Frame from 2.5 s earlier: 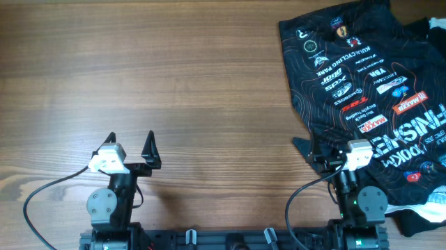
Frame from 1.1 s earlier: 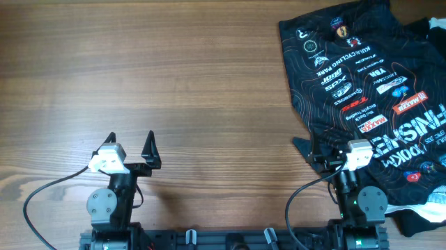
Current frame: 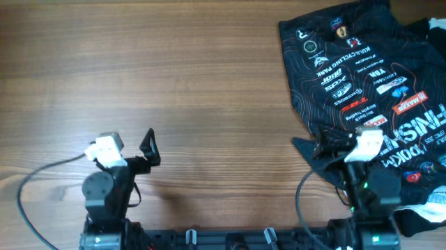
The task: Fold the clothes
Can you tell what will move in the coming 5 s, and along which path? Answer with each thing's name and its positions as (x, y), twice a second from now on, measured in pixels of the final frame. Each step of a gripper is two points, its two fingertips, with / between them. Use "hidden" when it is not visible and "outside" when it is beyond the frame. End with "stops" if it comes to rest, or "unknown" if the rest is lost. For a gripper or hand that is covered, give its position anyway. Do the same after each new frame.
black printed cycling jersey: (376, 97) (376, 97) (376, 97) (364, 87) (329, 97) (329, 97) (325, 97) (223, 96) (217, 97) (217, 97) (193, 102)
robot's left gripper: (116, 134)/(150, 130) (120, 131)/(153, 122) (121, 131)/(153, 122) (120, 128)/(153, 119) (130, 117)/(161, 112) (173, 139)/(201, 135) (184, 136)/(184, 136) (71, 85)/(95, 66) (143, 140)/(165, 127) (154, 136)/(158, 134) (75, 117)/(75, 117)
robot's right gripper: (317, 126)/(357, 125) (304, 132)/(337, 136) (318, 150)/(318, 150) (264, 111)/(264, 111) (197, 111)/(225, 97) (270, 86)/(306, 85) (273, 90)/(308, 89) (274, 91)/(310, 91) (275, 94)/(311, 94) stops

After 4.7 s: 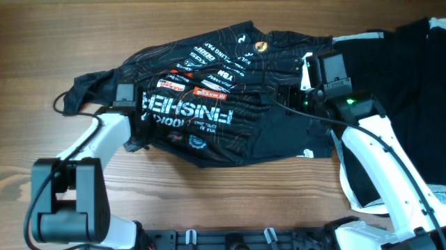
black printed cycling jersey: (217, 97) (177, 106) (152, 111) (151, 111) (150, 109) (149, 103) (157, 97) (184, 82) (221, 73) (222, 57) (224, 21)
robot's left gripper: (149, 139)/(149, 139) (34, 112)/(39, 104) (112, 155)/(139, 131) (137, 198)/(160, 174) (147, 177)/(147, 177) (115, 156)/(115, 156) (113, 157)/(113, 157) (88, 78)/(88, 77) (33, 36)/(33, 36) outside outside
robot's right gripper: (276, 97)/(311, 97) (277, 95)/(313, 96) (278, 96)/(314, 97) (278, 98)/(314, 99) (278, 99)/(314, 100) (269, 104)/(295, 110) (278, 97)/(279, 98) (331, 48)/(331, 48) (399, 19)/(400, 19) outside outside

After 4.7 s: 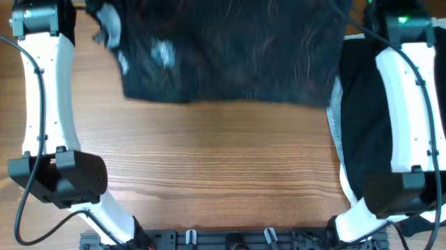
black printed cycling jersey: (226, 42) (223, 7) (219, 59) (215, 94) (212, 97) (211, 90) (211, 89) (211, 96) (208, 111) stops
robot's left gripper: outside outside (138, 103)/(138, 103) (133, 168)/(133, 168) (118, 146)/(118, 146) (129, 95)/(129, 95) (112, 134)/(137, 114) (128, 139)/(128, 139) (121, 167)/(123, 165) (102, 73)/(122, 63) (125, 61)/(144, 55)
robot's right gripper: outside outside (338, 86)/(339, 86) (328, 143)/(329, 144) (332, 124)/(333, 124) (313, 77)/(316, 77) (316, 101)/(332, 106) (319, 124)/(320, 124) (321, 151)/(324, 152) (315, 103)/(348, 114) (311, 103)/(343, 115)

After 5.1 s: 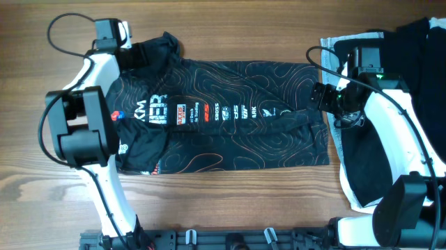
black printed cycling jersey: (208, 115) (208, 115) (208, 117) (208, 125) (209, 132) (209, 135) (208, 138) stops
robot's left gripper: (132, 58)/(149, 54) (140, 62)/(140, 62) (139, 65)/(139, 65) (132, 64)/(132, 64) (119, 93)/(119, 93) (117, 128)/(117, 128) (105, 148)/(123, 139) (119, 125)/(136, 113) (125, 122)/(143, 110) stops
robot's right gripper: (311, 102)/(343, 114) (311, 65)/(335, 71) (305, 57)/(322, 63) (316, 68)/(317, 68) (338, 88)/(339, 88) (342, 121)/(342, 121) (327, 129)/(352, 135) (327, 125)/(355, 132) (316, 132)/(343, 138) (308, 135)/(329, 142) (304, 132)/(324, 137)

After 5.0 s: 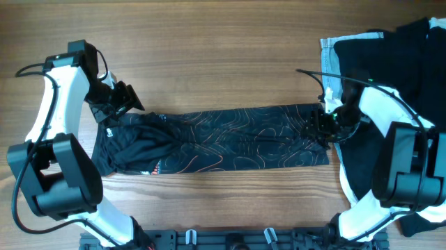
black printed cycling jersey: (208, 140) (209, 140) (203, 141) (196, 142) (189, 143) (183, 143) (183, 143) (183, 144) (183, 144) (180, 143) (178, 143)
robot's left gripper: (125, 122)/(143, 109) (124, 123)/(144, 109) (124, 123)/(144, 109) (124, 123)/(144, 109) (124, 123)/(144, 109) (124, 123)/(144, 109) (124, 124)/(144, 109) (111, 136)/(136, 122) (100, 147)/(131, 135) (111, 139)/(125, 131) (89, 134)/(89, 134)
robot's right gripper: (304, 132)/(324, 137) (321, 134)/(321, 134) (309, 121)/(309, 121) (249, 129)/(249, 128) (208, 147)/(227, 137) (229, 143)/(249, 138) (224, 155)/(225, 154) (229, 146)/(251, 140) (249, 130)/(274, 129) (250, 131)/(275, 130) (268, 121)/(292, 123)

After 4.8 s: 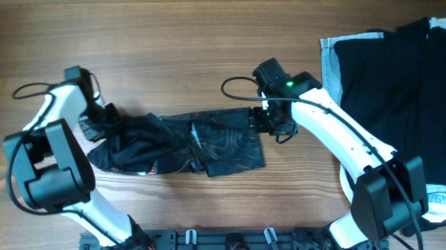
black printed cycling jersey: (178, 143) (179, 142) (180, 142) (181, 142) (181, 142) (184, 143) (185, 144) (186, 144) (189, 143) (187, 141) (164, 124)
robot's left gripper: (116, 134)/(116, 134) (104, 130)/(104, 130) (180, 126)/(182, 126) (195, 117)/(212, 112) (124, 101)/(138, 90) (146, 132)/(159, 123) (143, 132)/(156, 123) (143, 133)/(157, 123) (142, 133)/(158, 123) (153, 126)/(167, 118) (134, 107)/(134, 107)
robot's right gripper: (253, 129)/(278, 129) (285, 114)/(309, 117) (285, 113)/(310, 116) (271, 114)/(296, 113) (190, 137)/(209, 119) (212, 148)/(213, 147) (218, 145)/(242, 132) (207, 143)/(208, 143) (239, 153)/(258, 148) (259, 128)/(280, 127) (263, 125)/(285, 125)

